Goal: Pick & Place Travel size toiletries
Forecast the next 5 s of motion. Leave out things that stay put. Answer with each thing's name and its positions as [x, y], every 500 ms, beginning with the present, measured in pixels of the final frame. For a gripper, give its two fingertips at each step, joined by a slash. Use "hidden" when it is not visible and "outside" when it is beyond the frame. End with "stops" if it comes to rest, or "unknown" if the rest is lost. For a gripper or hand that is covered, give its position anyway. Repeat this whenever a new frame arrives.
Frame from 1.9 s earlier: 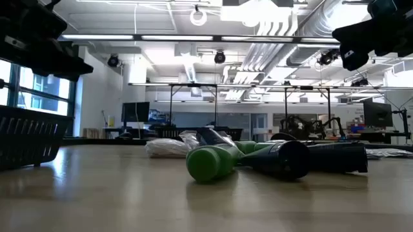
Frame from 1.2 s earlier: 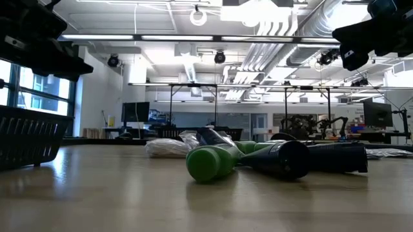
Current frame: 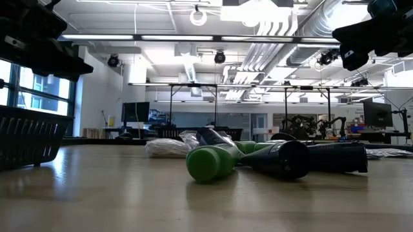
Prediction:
robot's right gripper: [334, 33]/[333, 34] [334, 33]/[333, 34] [334, 33]/[333, 34] [334, 33]/[333, 34] [334, 33]/[333, 34] [333, 34]/[332, 35] [334, 33]/[334, 34] [334, 33]/[333, 34] [334, 33]/[333, 34] [322, 37]/[322, 37] [304, 48]/[304, 48]

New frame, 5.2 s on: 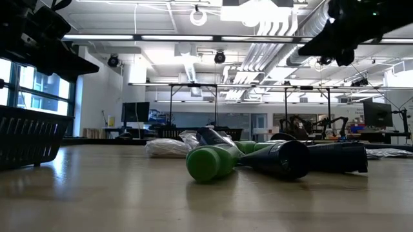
robot's right gripper: [298, 54]/[298, 54] [287, 67]/[287, 67] [305, 106]/[305, 106] [285, 115]/[285, 115] [286, 130]/[296, 129] [286, 129]/[302, 130] [305, 135]/[323, 133] [326, 146]/[347, 144] [317, 147]/[337, 145] [341, 142]/[358, 138] [356, 144]/[377, 145]

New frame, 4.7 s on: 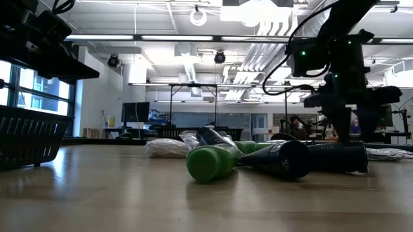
dark round item in clear bag: [361, 153] [357, 153] [355, 153] [338, 152] [312, 149] [311, 149] [310, 149] [308, 148] [305, 146] [302, 136] [303, 141]
white item in clear bag: hidden hidden hidden hidden [273, 148] [272, 148] [270, 147] [267, 146] stops
robot's right gripper: [351, 143]/[371, 141] [356, 152]/[375, 154] [357, 140]/[357, 140] [328, 153]/[328, 153] [319, 124]/[319, 124] [323, 130]/[337, 132] [326, 151]/[340, 154] [313, 146]/[320, 150] [313, 147]/[313, 147] [304, 125]/[304, 125] [298, 110]/[298, 110]

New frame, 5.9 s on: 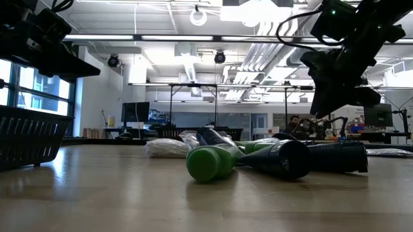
dark round item in clear bag: [306, 149] [306, 149] [306, 149] [306, 149] [303, 148] [297, 147] [287, 134] [275, 112] [259, 94] [231, 97] [222, 119]
white item in clear bag: [267, 147] [267, 147] [267, 147] [267, 147] [265, 146] [262, 145] [259, 143] [256, 141] [254, 141] [251, 146] [251, 146]
robot's right gripper: [312, 114]/[317, 117] [316, 117]/[332, 125] [324, 122]/[341, 129] [326, 143]/[343, 153] [316, 146]/[333, 157] [300, 145]/[311, 155] [305, 152]/[306, 152] [291, 124]/[291, 124] [272, 89]/[273, 89] [239, 89]/[239, 89] [234, 112]/[234, 112]

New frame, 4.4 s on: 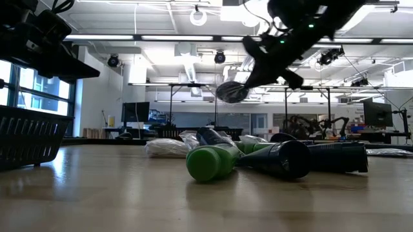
dark round item in clear bag: [235, 91] [222, 115] [225, 126] stops
robot's right gripper: [245, 87]/[245, 87] [235, 109]/[235, 109] [234, 112]/[237, 113] [229, 88]/[236, 92] [228, 70]/[232, 76] [232, 61]/[234, 67] [217, 38]/[219, 46] [226, 36]/[227, 38] [231, 90]/[233, 91] [232, 113]/[244, 112] [239, 126]/[247, 123]

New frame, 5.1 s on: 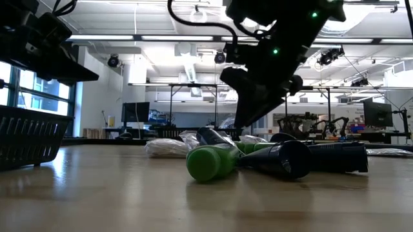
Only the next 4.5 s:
white item in clear bag: [251, 146] [252, 146] [255, 146] [257, 147] [259, 148] [260, 148] [260, 148] [261, 148] [260, 138] [258, 125]
green travel bottle: [294, 153] [294, 153] [294, 153] [294, 153] [294, 153] [294, 153] [295, 150] [310, 154] [317, 155] [321, 155]
robot's right gripper: [239, 126]/[246, 123] [240, 136]/[246, 131] [240, 139]/[247, 134] [244, 139]/[244, 139] [245, 141]/[245, 141] [248, 137]/[252, 131] [242, 141]/[248, 134] [249, 145]/[255, 139] [254, 142]/[254, 142] [247, 103]/[247, 103]

